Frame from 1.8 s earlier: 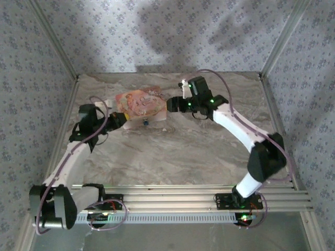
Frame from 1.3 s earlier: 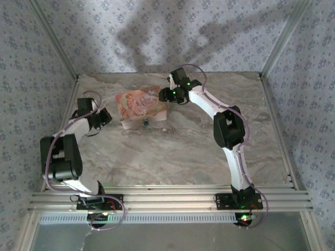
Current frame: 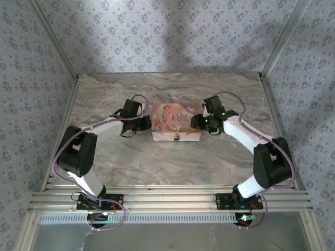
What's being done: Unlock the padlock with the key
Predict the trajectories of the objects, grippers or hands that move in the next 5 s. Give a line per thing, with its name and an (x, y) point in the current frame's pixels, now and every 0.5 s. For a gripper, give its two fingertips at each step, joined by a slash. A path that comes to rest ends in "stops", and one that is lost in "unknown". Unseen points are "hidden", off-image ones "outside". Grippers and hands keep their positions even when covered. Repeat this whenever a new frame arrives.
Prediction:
small blue padlock: (176, 139) (177, 140) (177, 140) hidden hidden hidden hidden hidden hidden (172, 134) (172, 134)
small metal key: hidden hidden (155, 143) (156, 147) (156, 146) (156, 146) (159, 148) (161, 147) (164, 144) (166, 142) (168, 140)
robot's left gripper: (150, 124)/(150, 124) (137, 121)/(137, 121) (153, 144)/(153, 144) (153, 149)/(154, 150) (154, 148)/(154, 148) (154, 148)/(154, 148) (157, 151)/(157, 152) (160, 148)/(160, 148) (162, 145)/(162, 145) (164, 144)/(164, 144) (167, 142)/(167, 142)
robot's right gripper: (193, 124)/(201, 126) (196, 129)/(204, 130) (180, 148)/(188, 149) (171, 140)/(178, 141) (173, 138)/(180, 139) (176, 137)/(179, 137) (175, 138)/(178, 138) (174, 136)/(177, 136) (173, 135)/(176, 136) stops

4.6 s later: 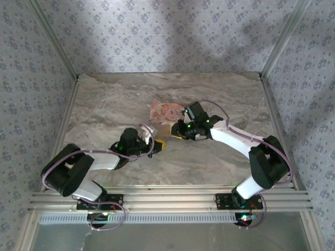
small metal key: (166, 142) (168, 140) (170, 139) (171, 137) (171, 136) (171, 136) stops
robot's left gripper: (165, 144)/(165, 144) (168, 140)/(168, 140) (169, 140)/(169, 140) (169, 139)/(169, 139) (168, 137)/(169, 137) (168, 136)/(168, 136) (169, 136)/(169, 136) (170, 136)/(170, 136) (169, 135)/(169, 135) (170, 136)/(170, 136) (170, 133)/(170, 133)

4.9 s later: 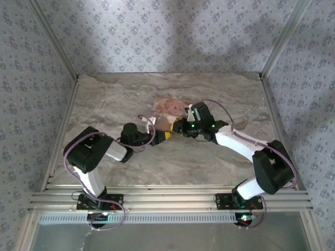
pink illustrated box: (177, 118) (178, 118) (178, 119) (178, 121) (178, 123) stops
small blue padlock: (173, 131) (173, 130) (173, 136) (173, 142) (173, 148) (173, 148) (173, 149) (173, 149) hidden hidden hidden
small metal key: (172, 133) (173, 133) (172, 138) (172, 144) (171, 150) (172, 150) stops
robot's left gripper: (170, 134)/(170, 134) (171, 133)/(171, 133) (172, 131)/(172, 131) (172, 138)/(172, 138) (170, 148)/(171, 148) (170, 149)/(170, 149) (171, 149)/(171, 149) (171, 151)/(171, 151) stops
robot's right gripper: (172, 129)/(174, 130) (172, 128)/(174, 129) (172, 128)/(174, 129) (173, 135)/(174, 136) (170, 146)/(176, 148) (172, 144)/(180, 147) (172, 144)/(180, 148) (171, 144)/(179, 149) (170, 142)/(179, 147) (173, 145)/(178, 148) (172, 145)/(179, 150)

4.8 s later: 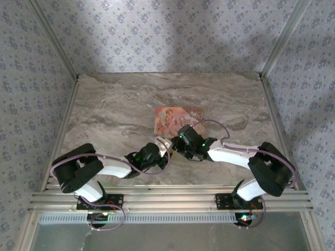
pink illustrated box: (179, 125) (179, 125) (179, 125) (179, 125) (181, 123) (184, 122) (184, 122) (185, 122) stops
small metal key: (173, 151) (174, 152) (174, 153) (177, 152) (182, 151) (185, 151) (186, 149) (186, 147) (187, 146) (189, 144) (194, 141)
robot's left gripper: (172, 152)/(172, 152) (171, 152)/(172, 152) (173, 154)/(173, 154) (170, 148)/(176, 153) (164, 148)/(171, 152) (161, 149)/(167, 154) (159, 150)/(165, 154) (157, 148)/(164, 153) stops
robot's right gripper: (172, 145)/(179, 150) (172, 146)/(178, 150) (176, 147)/(176, 148) (178, 147)/(179, 147) (183, 144)/(184, 144) (188, 142)/(189, 143) (187, 141)/(188, 142) (188, 142)/(189, 143) (190, 137)/(191, 138) (195, 139)/(195, 140) (199, 136)/(199, 137)

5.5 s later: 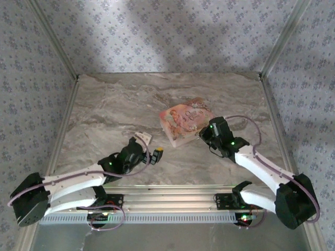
small metal key: (198, 139) hidden hidden hidden (138, 149) stops
robot's left gripper: (144, 140)/(160, 148) (116, 134)/(136, 134) (104, 142)/(124, 140) (104, 144)/(124, 143) (104, 144)/(124, 143) (110, 138)/(129, 136) (106, 117)/(126, 115) (94, 102)/(114, 101) (84, 115)/(104, 112) (88, 122)/(106, 119) (94, 123)/(112, 122)
robot's right gripper: (202, 132)/(203, 133) (168, 126)/(169, 126) (142, 135)/(143, 135) (139, 138)/(143, 137) (138, 135)/(143, 134) (152, 128)/(161, 127) (191, 122)/(211, 123) (219, 115)/(239, 118) (233, 118)/(252, 122) (231, 120)/(249, 123) (229, 121)/(247, 125)

